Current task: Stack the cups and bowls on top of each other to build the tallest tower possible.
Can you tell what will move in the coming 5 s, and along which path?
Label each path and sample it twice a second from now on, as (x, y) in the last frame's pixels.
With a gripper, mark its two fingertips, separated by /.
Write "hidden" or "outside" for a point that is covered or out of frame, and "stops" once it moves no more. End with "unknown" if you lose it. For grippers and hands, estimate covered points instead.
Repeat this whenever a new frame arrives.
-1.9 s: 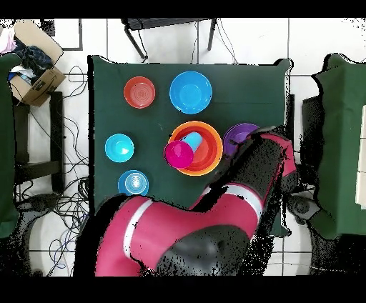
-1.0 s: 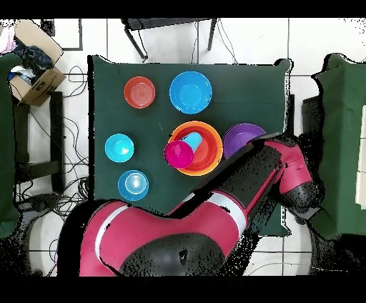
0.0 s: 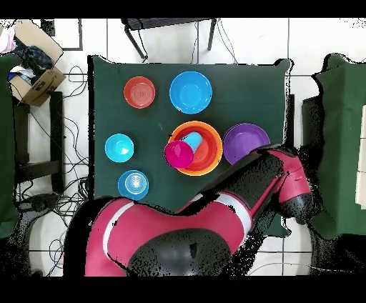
purple bowl: (247, 146) (247, 146) (247, 146) (247, 146) (247, 146) (247, 146) (247, 148) (248, 146) (248, 145) (255, 139) (257, 131)
gripper: (259, 176)/(261, 166) (258, 178)/(256, 168) (253, 176)/(251, 167) (253, 175)/(252, 166) (256, 175)/(256, 166) (255, 174)/(254, 165) (250, 169)/(250, 165) (246, 166)/(246, 165) (243, 164)/(243, 164) (247, 160)/(247, 160) (255, 154)/(255, 153)

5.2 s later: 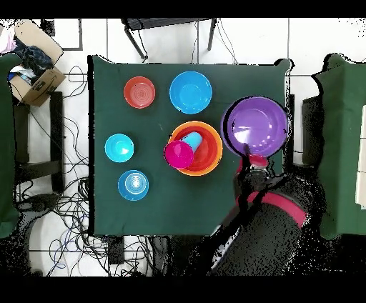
purple bowl: (257, 127) (235, 126) (231, 129) (222, 129) (200, 128) (192, 131) (199, 132) (209, 136) (212, 137) (223, 133) (226, 131)
gripper: (245, 151)/(245, 150) (215, 147)/(216, 146) (209, 146)/(210, 145) (201, 144)/(201, 143) (179, 144)/(179, 144) (166, 146)/(166, 145) (179, 145)/(180, 145) (188, 147)/(189, 147) (193, 149)/(193, 149) (202, 142)/(203, 142) (203, 139)/(204, 139)

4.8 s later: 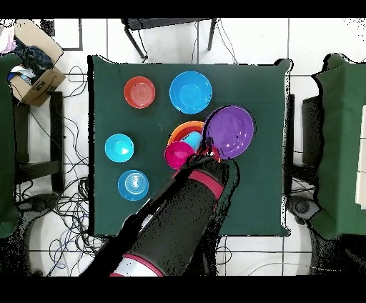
purple bowl: (230, 132) (218, 129) (206, 130) (228, 143) (235, 172) (224, 178) (225, 176) (234, 160) (233, 151) (227, 144) (222, 135)
orange bowl: (195, 148) (195, 148) (195, 148) (197, 148) (211, 144) (220, 144) (217, 141) (213, 129) (212, 126) stops
large red bowl: (195, 149) (195, 149) (195, 149) (196, 148) (209, 143) (219, 148) (216, 141) (213, 130) (212, 126) stops
light blue cup: (188, 145) (188, 145) hidden (197, 145) (213, 144) (220, 148) (218, 143) (217, 131) (216, 127) (216, 127) hidden
pink cup: (180, 155) (179, 155) (179, 155) (193, 160) (203, 151) (211, 149) (207, 141) (203, 126) (202, 122) stops
large blue bowl: (190, 93) (190, 93) (190, 93) (190, 93) (190, 93) (190, 93) (190, 93) (185, 83) (184, 81) stops
gripper: (206, 140)/(206, 140) (193, 137)/(194, 136) (186, 140)/(186, 140) (212, 156)/(212, 155) (215, 171)/(215, 171) (202, 175)/(202, 175) (203, 175)/(204, 175) (214, 166)/(214, 166) (211, 159)/(211, 158) (205, 152)/(205, 152) (200, 144)/(200, 144)

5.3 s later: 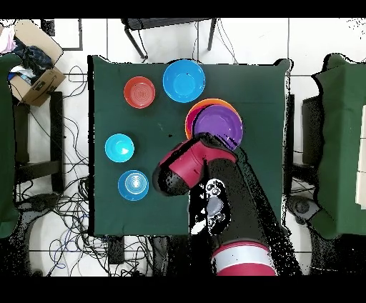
purple bowl: (218, 129) (209, 117) (211, 109) (215, 117) (213, 121) (211, 121) (215, 120) (222, 119) (222, 119) (221, 118) (219, 117)
gripper: (197, 140)/(197, 139) (188, 128)/(188, 127) (189, 120)/(190, 120) (197, 127)/(197, 126) (194, 136)/(194, 135) (196, 137)/(197, 137) (198, 131)/(198, 131) (201, 127)/(202, 127) (202, 127)/(202, 127) (201, 127)/(202, 127) (198, 127)/(198, 127)

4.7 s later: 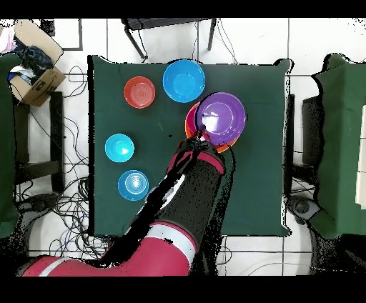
purple bowl: (221, 118) (217, 117) (211, 117) (208, 117) (206, 114) stops
gripper: (200, 127)/(201, 127) (197, 127)/(197, 127) (192, 126)/(192, 126) (187, 125)/(188, 124) (185, 123)/(189, 122) (177, 120)/(186, 116) (175, 118)/(185, 114) (181, 123)/(192, 120) (185, 144)/(197, 143) (162, 161)/(174, 159) (140, 171)/(151, 167)

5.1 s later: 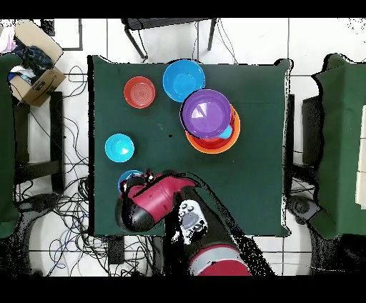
small blue ribbed bowl: (133, 185) (133, 185) (133, 185) (137, 187) (139, 188) (137, 186) (136, 182) (136, 182) (135, 183) (128, 184) (137, 171)
gripper: (133, 175)/(144, 171) (132, 186)/(142, 181) (145, 187)/(155, 184) (149, 187)/(159, 184) (150, 188)/(160, 185) (148, 188)/(157, 185) (143, 188)/(153, 185) (140, 190)/(150, 187) (140, 189)/(148, 187) (141, 181)/(142, 180) (155, 168)/(155, 168)

